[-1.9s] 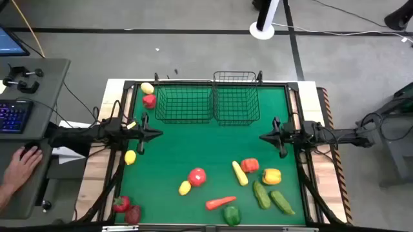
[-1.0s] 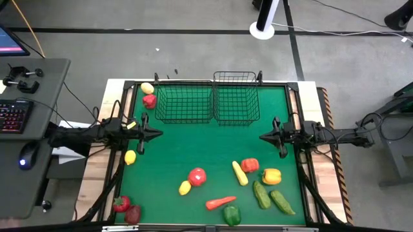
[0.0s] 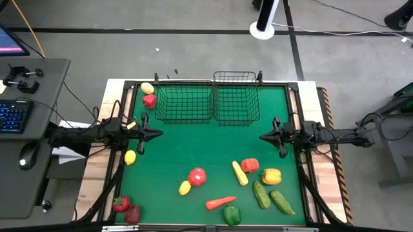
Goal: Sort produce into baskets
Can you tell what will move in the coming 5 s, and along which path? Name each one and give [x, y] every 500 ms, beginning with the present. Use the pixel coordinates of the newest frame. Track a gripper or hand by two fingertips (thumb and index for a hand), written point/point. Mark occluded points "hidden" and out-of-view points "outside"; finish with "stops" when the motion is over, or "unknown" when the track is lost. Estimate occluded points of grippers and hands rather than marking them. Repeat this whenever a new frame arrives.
small yellow lemon: [185, 188] [185, 188] [185, 188] [185, 188] [185, 187] [186, 186] [188, 184] [191, 181] [186, 154] [176, 110] [181, 101]
red tomato: [197, 177] [197, 177] [197, 177] [197, 177] [198, 176] [199, 176] [202, 174] [206, 170] [208, 168] stops
robot's left gripper: [163, 134]/[163, 134] [156, 126]/[156, 126] [178, 139]/[177, 143] [183, 199]/[184, 208] [182, 186]/[187, 194] [180, 182]/[185, 188] [184, 184]/[190, 190] [187, 185]/[191, 188] [185, 147]/[187, 150] [168, 97]/[173, 101] [156, 122]/[163, 129]

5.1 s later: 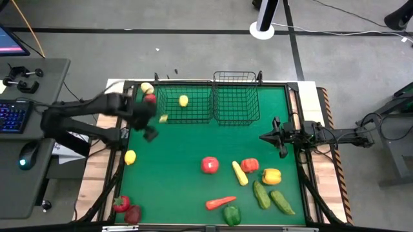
round yellow lemon: [130, 157] hidden hidden hidden hidden [135, 180] [134, 181] hidden hidden hidden hidden
robot's left gripper: [144, 131]/[152, 138] [129, 159]/[140, 164] [127, 155]/[138, 161] [124, 154]/[135, 158] [127, 158]/[140, 160] [131, 162]/[143, 164] [138, 167]/[147, 175] [126, 179]/[137, 184] [130, 175]/[139, 183] [144, 166]/[149, 172] [168, 111]/[175, 117]

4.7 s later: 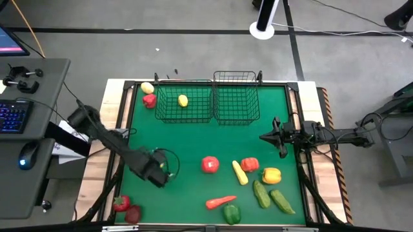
round yellow lemon: hidden [177, 94] [188, 103] [201, 114] [203, 116] stops
robot's left gripper: [155, 161]/[159, 167] [171, 94]/[179, 99] [181, 94]/[189, 101] [145, 83]/[157, 88] [141, 90]/[153, 92] [142, 88]/[154, 85] [147, 81]/[158, 81] [134, 95]/[138, 105] [145, 100]/[147, 110] [144, 101]/[144, 101] [148, 93]/[148, 93]

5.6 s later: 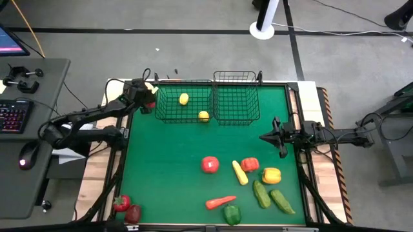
red bell pepper: [149, 102] [151, 104] [153, 106] [154, 107] [154, 108] [151, 116] [151, 124] stops
robot's left gripper: [149, 91]/[149, 91] [150, 96]/[150, 96] [152, 97]/[152, 97] [157, 94]/[157, 94] [156, 101]/[156, 101] [152, 111]/[152, 111] [159, 116]/[159, 116] [149, 111]/[149, 111] [146, 116]/[146, 116] [145, 116]/[145, 116] [152, 108]/[152, 108]

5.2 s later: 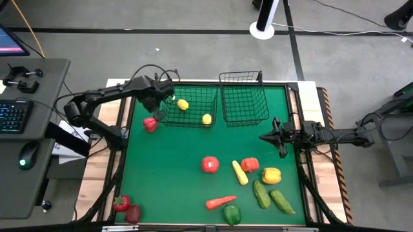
red bell pepper: [150, 124] [150, 125] [153, 144] [154, 149] stops
robot's left gripper: [151, 108]/[151, 108] [149, 116]/[149, 116] [148, 119]/[148, 119] [149, 108]/[149, 108] [151, 110]/[151, 110] [159, 121]/[159, 121] [153, 126]/[154, 126] [149, 137]/[156, 143] [149, 138]/[158, 147] [149, 143]/[159, 152] [149, 143]/[158, 153]

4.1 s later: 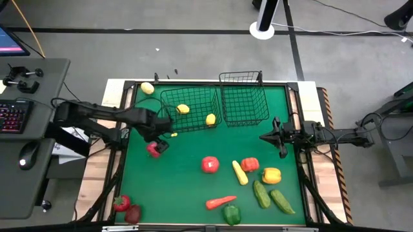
round yellow lemon: [210, 120] [209, 116] [208, 112] stops
red bell pepper: [154, 149] [154, 149] [153, 149] [159, 145] [190, 119] [227, 90] [243, 99] [251, 111] stops
human hand: outside outside outside outside outside outside outside outside outside [132, 228]/[148, 218] [135, 217]/[146, 212]
robot's left gripper: [151, 140]/[160, 149] [149, 143]/[159, 152] [149, 143]/[158, 153] [148, 144]/[153, 150] [184, 108]/[188, 115] [226, 83]/[230, 90] [234, 92]/[238, 102] [208, 71]/[216, 81] [147, 76]/[160, 76] [147, 86]/[158, 80] [144, 92]/[153, 83]

